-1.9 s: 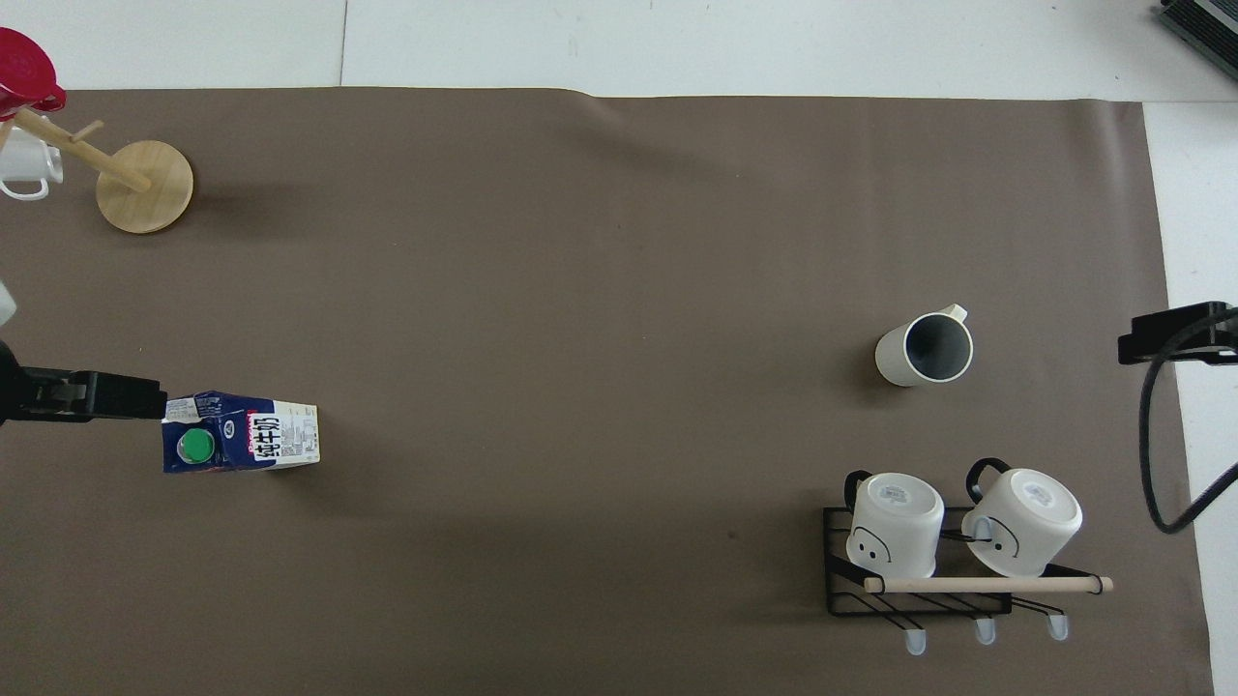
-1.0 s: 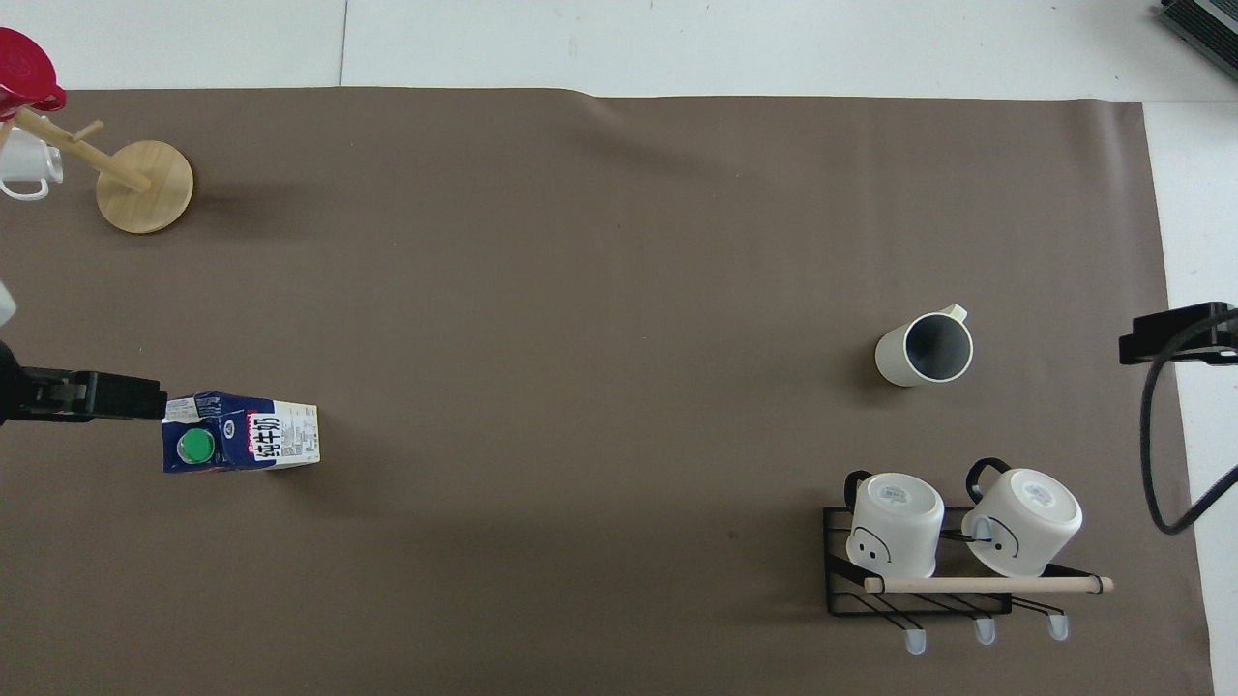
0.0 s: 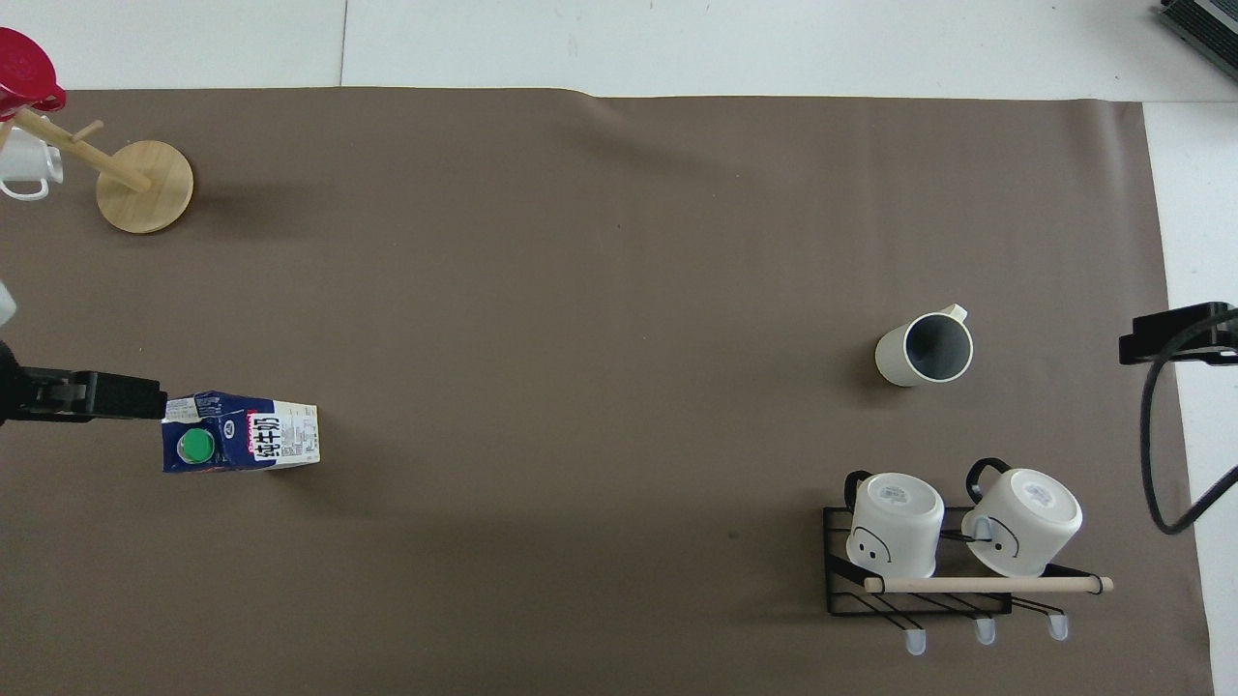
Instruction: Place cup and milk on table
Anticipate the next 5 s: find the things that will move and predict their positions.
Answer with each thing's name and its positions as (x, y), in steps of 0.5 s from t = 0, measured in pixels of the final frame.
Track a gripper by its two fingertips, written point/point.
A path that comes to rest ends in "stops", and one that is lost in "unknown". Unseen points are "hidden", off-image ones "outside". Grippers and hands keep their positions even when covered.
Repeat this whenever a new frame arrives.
white cup with dark interior: (925, 348) (925, 348) (925, 348) (925, 348) (925, 348) (925, 348) (927, 347) (930, 342) (918, 331) (830, 352) (766, 375)
robot's left gripper: (154, 402)/(43, 402) (154, 402)/(43, 402) (154, 402)/(43, 402) (154, 402)/(43, 402) (154, 402)/(43, 402) (154, 402)/(43, 402) (153, 402)/(42, 402) (154, 402)/(43, 402) (155, 406)/(45, 407) (156, 419)/(50, 422) (182, 411)/(82, 415)
robot's right gripper: outside/(1130, 349) outside/(1127, 349) (1123, 320)/(1021, 321) (989, 297)/(906, 300) (951, 327)/(877, 328) (941, 338)/(870, 339) (915, 340)/(888, 340) (903, 337)/(900, 337) (899, 314)/(895, 313) (808, 330)/(805, 329) (728, 362)/(725, 361)

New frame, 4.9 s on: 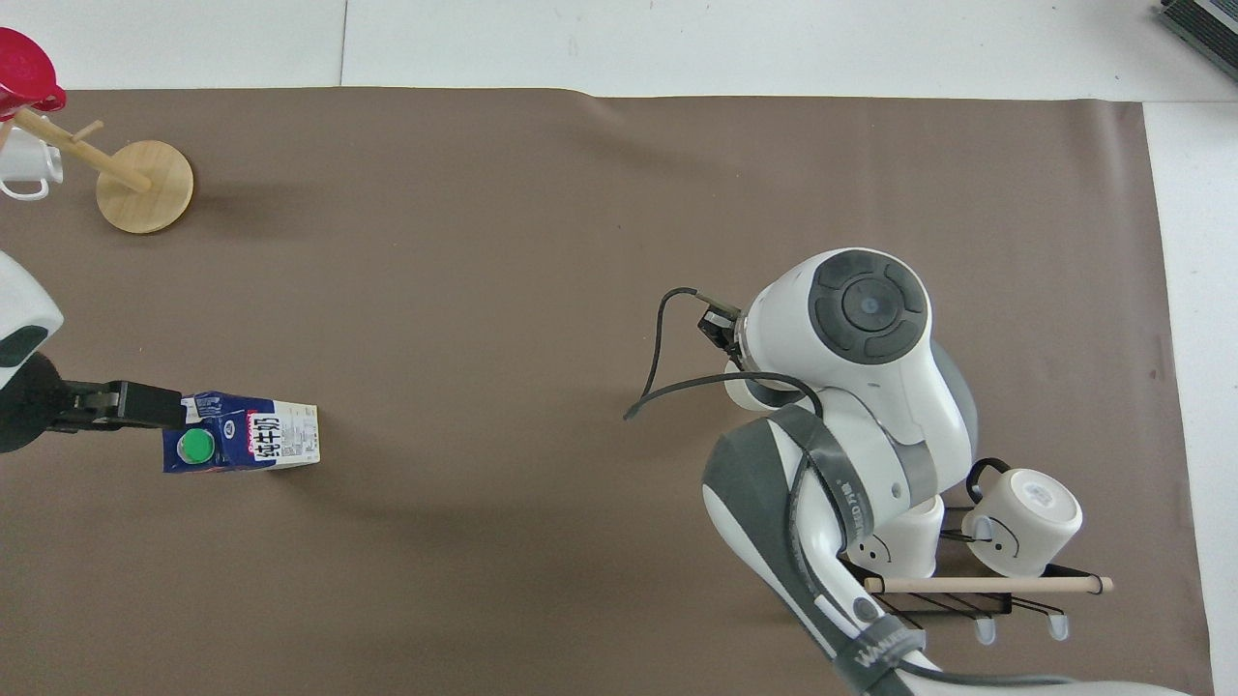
white cup with dark interior: (766, 375) hidden hidden hidden hidden hidden (691, 400) stops
robot's left gripper: (174, 415)/(72, 419) (193, 410)/(96, 414) (215, 410)/(123, 413) (226, 425)/(137, 428) (233, 426)/(144, 430) (247, 426)/(162, 429) (250, 429)/(166, 432) (248, 425)/(163, 428) (246, 425)/(166, 428) (228, 421)/(173, 423) (222, 421)/(169, 423)
robot's right gripper: (748, 353)/(745, 352) (683, 378)/(680, 377) (669, 390)/(666, 388) (669, 387)/(666, 386) (668, 386)/(665, 384) (670, 387)/(664, 383) (694, 389)/(640, 357) (761, 354)/(687, 324) (912, 334)/(825, 320) (1116, 363)/(1015, 354) (1216, 372)/(1105, 358)

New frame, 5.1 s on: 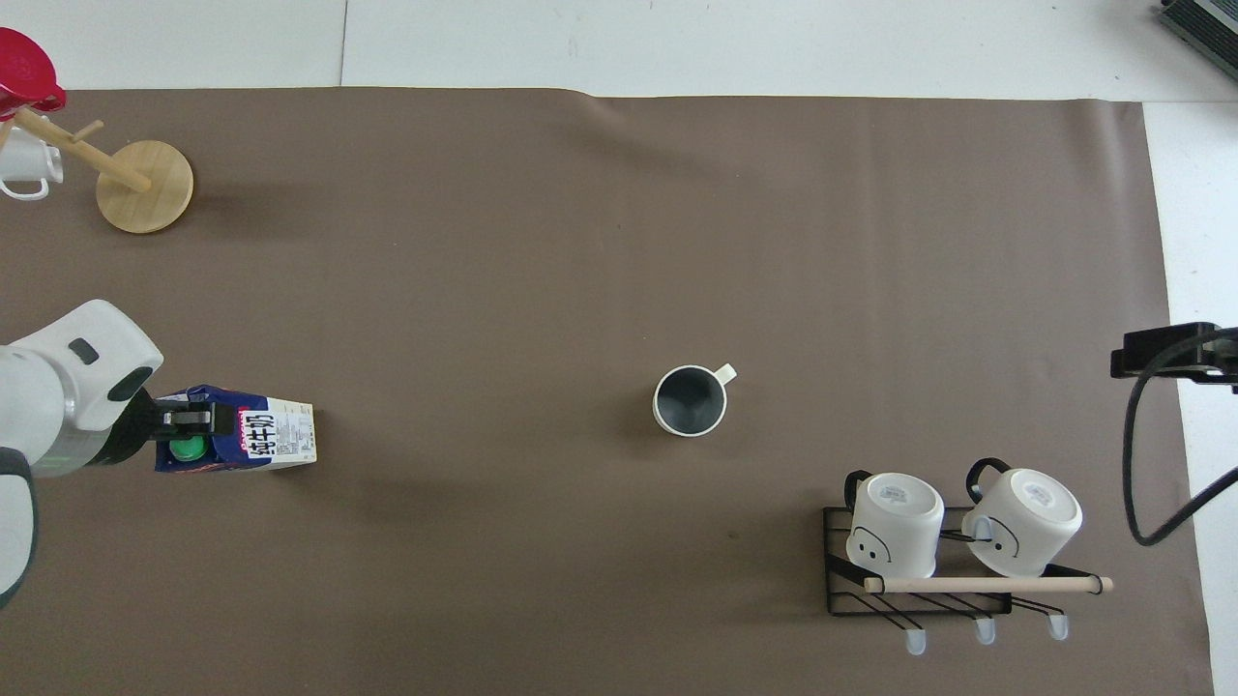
blue milk carton: (234, 429) (347, 437) (428, 433) (506, 419) (551, 392) (560, 384) stops
robot's left gripper: (226, 420)/(172, 423) (360, 430)/(303, 435) (430, 424)/(373, 428) (532, 414)/(479, 423) (569, 366)/(519, 373) (575, 365)/(526, 371) (574, 370)/(523, 374) (576, 373)/(522, 377) (591, 372)/(508, 378) (552, 387)/(456, 395) (395, 380)/(284, 383)

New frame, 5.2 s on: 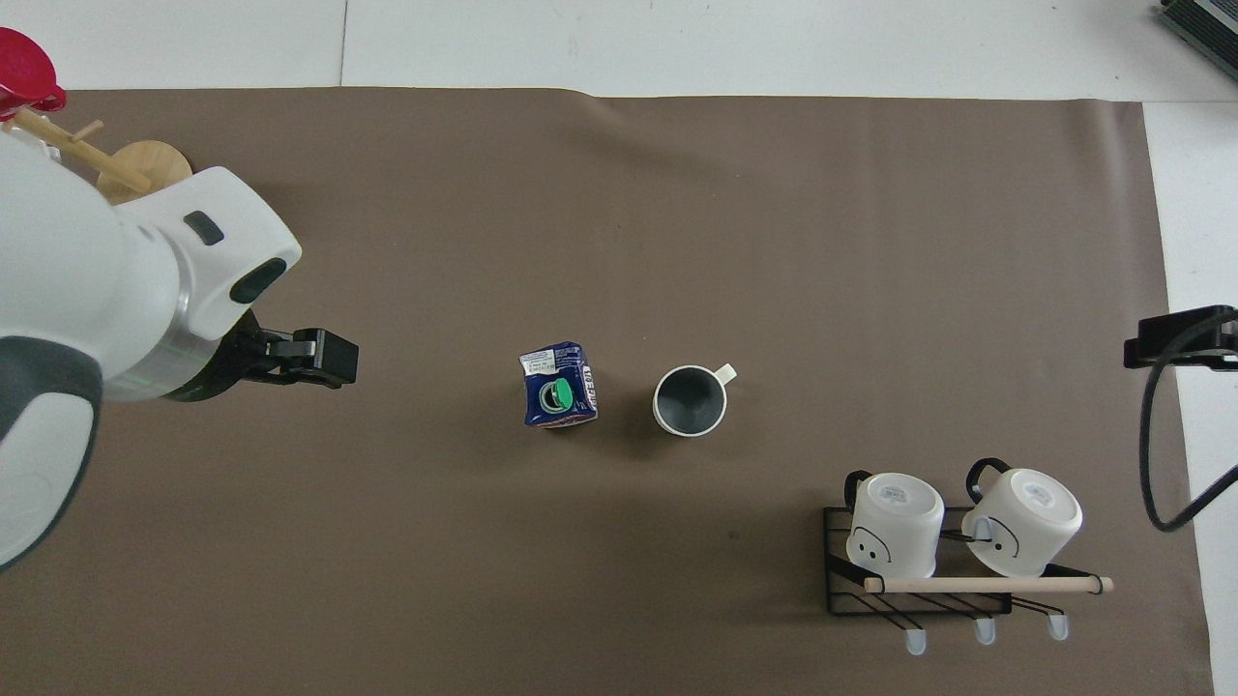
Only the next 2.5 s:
robot's left gripper: (330, 372)/(217, 371) (212, 353)/(97, 352) (153, 349)/(38, 350) (145, 348)/(29, 351) (147, 350)/(33, 353) (157, 354)/(45, 357)

